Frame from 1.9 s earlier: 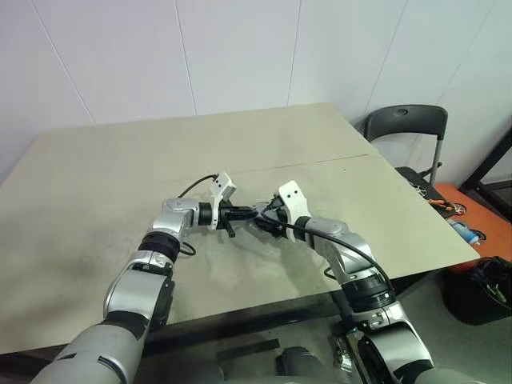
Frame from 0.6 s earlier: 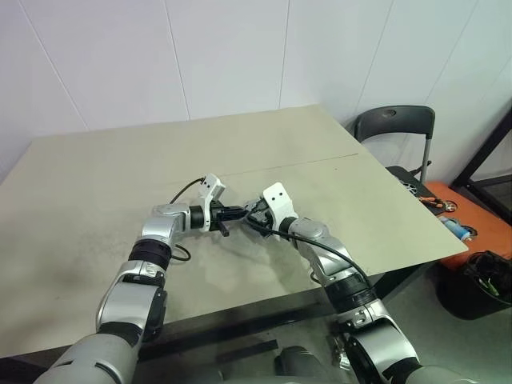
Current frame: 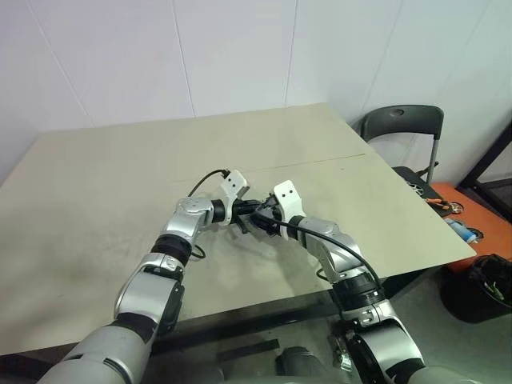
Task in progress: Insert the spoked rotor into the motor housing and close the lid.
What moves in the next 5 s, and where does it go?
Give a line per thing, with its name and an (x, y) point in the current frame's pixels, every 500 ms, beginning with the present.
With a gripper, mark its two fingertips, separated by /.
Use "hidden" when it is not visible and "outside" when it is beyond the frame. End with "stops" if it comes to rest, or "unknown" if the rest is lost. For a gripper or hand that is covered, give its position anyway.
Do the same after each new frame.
left gripper: (265, 206)/(263, 204) (268, 210)/(266, 208) (270, 212)/(268, 210) (272, 214)/(270, 212) (270, 215)/(268, 212) (267, 215)/(266, 213) (265, 215)/(263, 213) (246, 210)/(245, 208) stops
right gripper: (250, 217)/(266, 203) (252, 219)/(269, 205) (260, 222)/(278, 209) (269, 225)/(288, 214) (273, 222)/(287, 218) (264, 221)/(275, 225) (256, 220)/(262, 232) (253, 214)/(261, 229) (253, 211)/(260, 225) (256, 212)/(262, 221) (263, 222)/(267, 228)

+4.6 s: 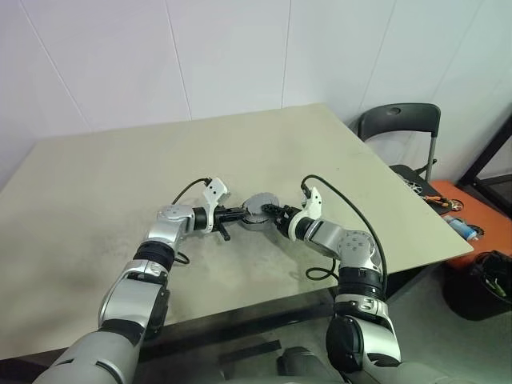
gray round lid: (261, 208) (267, 213) (274, 217) (282, 221) (286, 220) (284, 220) (282, 219) (278, 218) (273, 216) stops
gray motor housing: (258, 215) (264, 218) (271, 221) (276, 223) (279, 222) (279, 222) (277, 222) (276, 222) stops
left gripper: (248, 213)/(246, 210) (245, 214)/(244, 212) (243, 215)/(241, 214) (241, 215)/(240, 213) (243, 210)/(242, 208) (240, 203)/(238, 201) (238, 209)/(237, 208) (238, 208)/(237, 207) (238, 210)/(236, 208) stops
right gripper: (261, 207)/(265, 215) (263, 225)/(268, 231) (266, 243)/(271, 247) (272, 249)/(280, 244) (281, 239)/(298, 215) (270, 228)/(291, 210) (274, 226)/(291, 209) (270, 223)/(287, 208) (264, 219)/(281, 206) (263, 220)/(280, 206) (260, 221)/(277, 207)

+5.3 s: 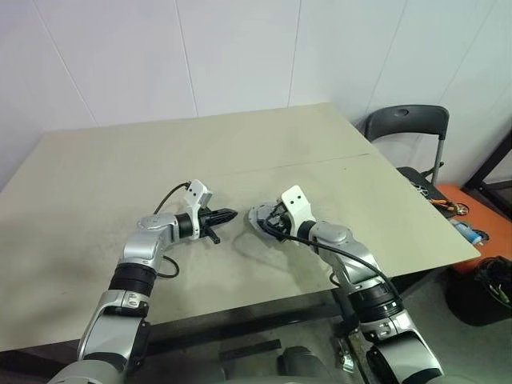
left gripper: (238, 213)/(237, 211) (250, 200)/(248, 198) (258, 203)/(256, 201) (266, 207)/(265, 204) (271, 210)/(269, 209) (275, 214)/(273, 212) stops
right gripper: (258, 222)/(274, 208) (266, 222)/(282, 208) (266, 222)/(283, 208) (266, 223)/(283, 209) (266, 223)/(283, 209) (265, 224)/(283, 209) (265, 225)/(285, 210) (268, 227)/(291, 210) (280, 223)/(299, 215) (285, 239)/(292, 239) (276, 234)/(281, 238)

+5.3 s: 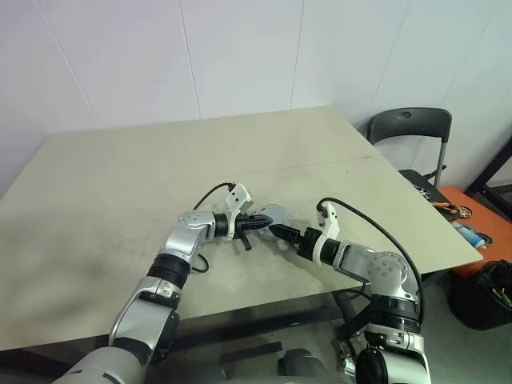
gray round lid: (272, 219) (264, 218) (261, 217) (260, 215) (258, 212) (255, 212) (253, 212) (256, 212) (259, 212) (256, 206) (248, 197)
gray motor housing: (272, 223) (264, 222) (261, 221) (260, 218) (258, 216) (255, 216) (253, 216) (256, 216) (259, 216) (256, 210) (248, 201)
left gripper: (274, 221)/(272, 218) (268, 218)/(266, 216) (260, 212)/(258, 210) (255, 209)/(254, 206) (254, 207)/(252, 205) (253, 207)/(251, 204) (253, 206)/(251, 204) (253, 207)/(252, 204) (253, 207)/(251, 205) (240, 194)/(238, 194) (219, 173)/(217, 175)
right gripper: (269, 227)/(274, 233) (261, 223)/(266, 229) (258, 220)/(264, 227) (260, 214)/(265, 223) (264, 208)/(268, 216) (262, 208)/(266, 216) (262, 207)/(266, 215) (265, 207)/(269, 215) (269, 208)/(273, 216) (267, 203)/(271, 213) (261, 195)/(265, 206)

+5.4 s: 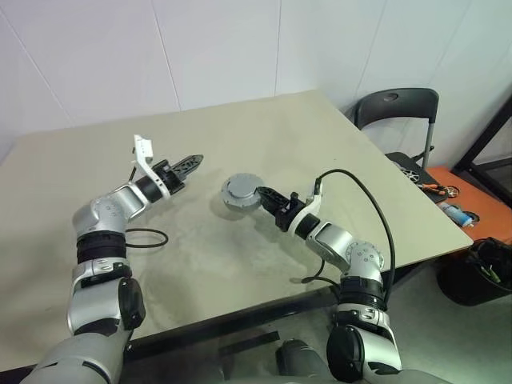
gray round lid: (242, 190) (227, 165) (210, 160) (218, 156) (216, 159) (211, 165) (212, 167) (211, 168) (211, 166) (213, 166) (147, 176)
gray motor housing: (242, 194) (227, 170) (210, 166) (218, 161) (216, 164) (211, 169) (212, 171) (211, 172) (211, 170) (213, 170) (148, 180)
left gripper: (203, 155)/(200, 161) (165, 175)/(165, 186) (186, 170)/(190, 187) (203, 158)/(206, 179) (212, 155)/(216, 179) (219, 154)/(222, 179) (221, 151)/(221, 170) (219, 152)/(220, 170) (220, 149)/(221, 168) (222, 150)/(222, 169) (154, 161)/(156, 178)
right gripper: (257, 188)/(261, 200) (242, 162)/(246, 174) (226, 157)/(232, 170) (232, 154)/(237, 167) (232, 156)/(237, 169) (227, 161)/(232, 174) (228, 164)/(233, 176) (227, 164)/(232, 177) (228, 161)/(234, 175) (230, 160)/(238, 177) (236, 168)/(243, 184)

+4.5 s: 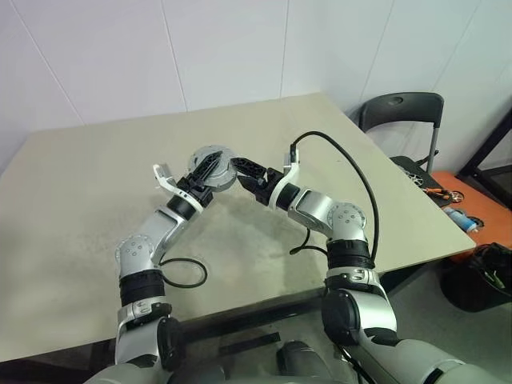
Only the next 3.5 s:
gray round lid: (213, 166) (147, 176) (126, 207) (102, 218) (104, 218) (110, 216) (106, 218) (111, 215)
gray motor housing: (213, 170) (148, 180) (127, 210) (103, 222) (105, 223) (111, 220) (108, 222) (113, 219)
left gripper: (222, 150)/(222, 169) (154, 161)/(156, 178) (135, 196)/(136, 210) (115, 202)/(118, 221) (90, 184)/(90, 199) (113, 160)/(105, 168) (184, 186)/(169, 177) (187, 213)/(171, 197)
right gripper: (230, 160)/(238, 177) (236, 168)/(243, 184) (234, 174)/(243, 190) (235, 178)/(245, 193) (240, 171)/(252, 185) (248, 163)/(259, 175) (261, 181)/(272, 178) (257, 191)/(271, 181)

